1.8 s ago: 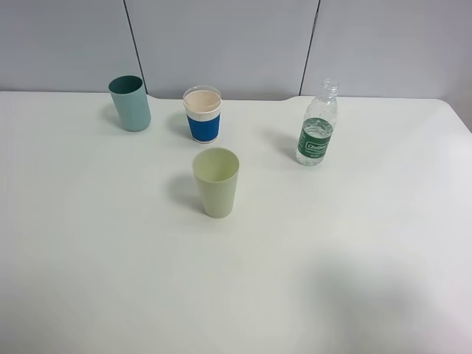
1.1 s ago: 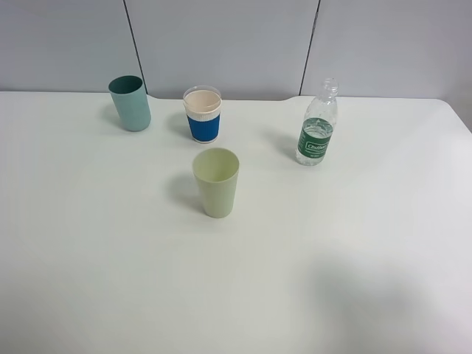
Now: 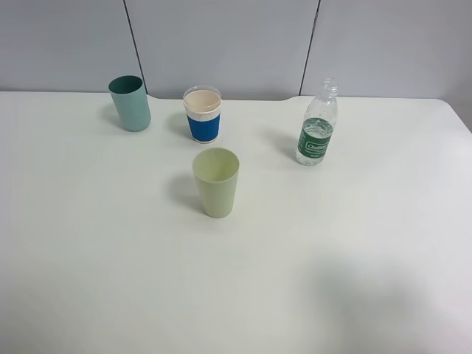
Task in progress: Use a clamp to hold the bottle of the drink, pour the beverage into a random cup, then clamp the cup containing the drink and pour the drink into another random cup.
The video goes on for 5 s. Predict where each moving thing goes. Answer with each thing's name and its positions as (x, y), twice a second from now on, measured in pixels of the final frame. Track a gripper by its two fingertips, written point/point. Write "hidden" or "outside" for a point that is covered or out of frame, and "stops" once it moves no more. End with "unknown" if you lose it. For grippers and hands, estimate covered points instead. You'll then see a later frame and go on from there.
black robot gripper: outside outside outside outside outside outside outside (367, 132)/(382, 120) (347, 136)/(364, 127) (326, 146)/(344, 139) (313, 145)/(335, 138)

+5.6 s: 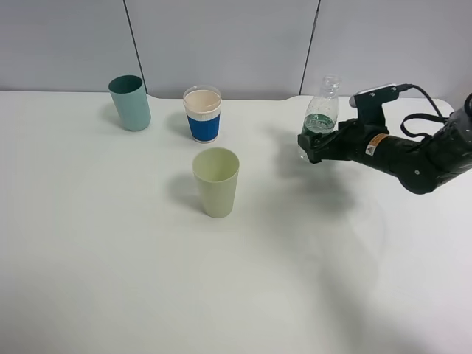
clear plastic bottle with green label: (319, 122) (320, 121) (318, 119) (317, 110) (310, 100) (280, 98) (237, 99) (225, 110) (227, 113) (228, 117) (231, 120)
black robot gripper: (299, 139)/(327, 131) (288, 133)/(323, 123) (296, 131)/(320, 123) (295, 124)/(320, 116) (288, 116)/(313, 107) (261, 117)/(285, 104) (226, 122)/(248, 101) (223, 134)/(243, 105) (230, 136)/(242, 104) (236, 138)/(240, 103) (244, 136)/(236, 102)

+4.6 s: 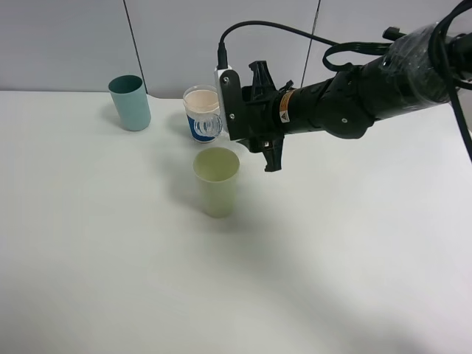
clear plastic bottle with green label: (229, 117) (232, 120) (233, 117) (237, 114) (237, 112) (233, 96) stops
black robot gripper: (237, 139)/(240, 103) (246, 136)/(236, 102) (249, 130)/(235, 97) (254, 124)/(235, 93) (256, 121)/(235, 91) (251, 103)/(230, 72) (251, 100)/(229, 71) (251, 98)/(228, 71) (252, 98)/(228, 70) (252, 96)/(226, 71) (254, 93)/(220, 74)

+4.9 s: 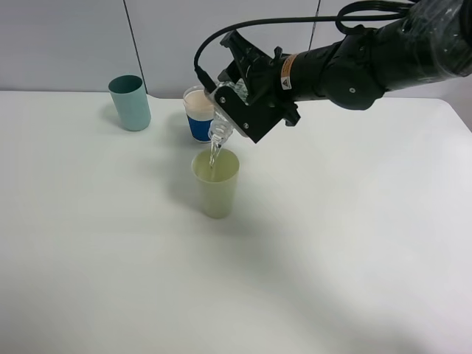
clear plastic bottle with green label: (235, 95) (234, 89) (233, 82) (232, 80) (231, 77) (231, 76) (226, 70) (226, 70) (224, 68) (222, 65) (220, 60)
black robot gripper: (254, 94)/(220, 75) (252, 87)/(219, 68) (251, 80)/(217, 61) (251, 76)/(216, 59) (250, 74)/(215, 57) (250, 73)/(214, 56) (246, 64)/(206, 48) (246, 59)/(206, 49) (244, 56)/(202, 46) (241, 53)/(198, 43) (237, 73)/(223, 42)

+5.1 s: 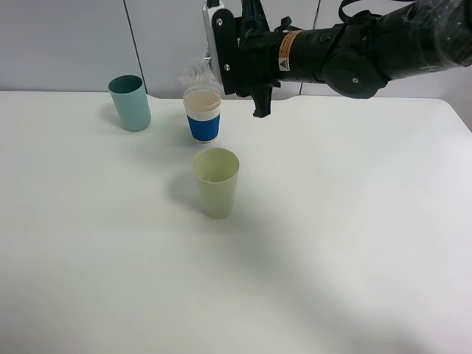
clear plastic bottle with green label: (219, 59) (228, 44) (248, 38) (263, 39) (274, 50) (270, 77) (264, 102) (261, 118) (261, 124) (263, 126) (265, 127)
black robot gripper: (236, 79)/(230, 42) (215, 67)/(239, 44) (226, 51)/(251, 41) (239, 50)/(266, 41) (247, 61)/(275, 53) (245, 90)/(271, 82) (242, 116)/(267, 106) (241, 133)/(265, 123) (238, 143)/(267, 129) (244, 119)/(273, 104) (260, 72)/(284, 61)

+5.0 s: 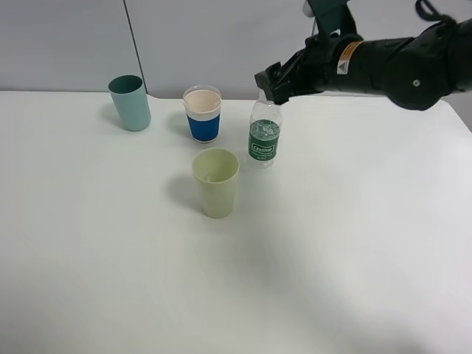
black robot gripper: (255, 77)/(279, 66) (321, 24)/(343, 10) outside outside outside outside outside outside outside outside outside

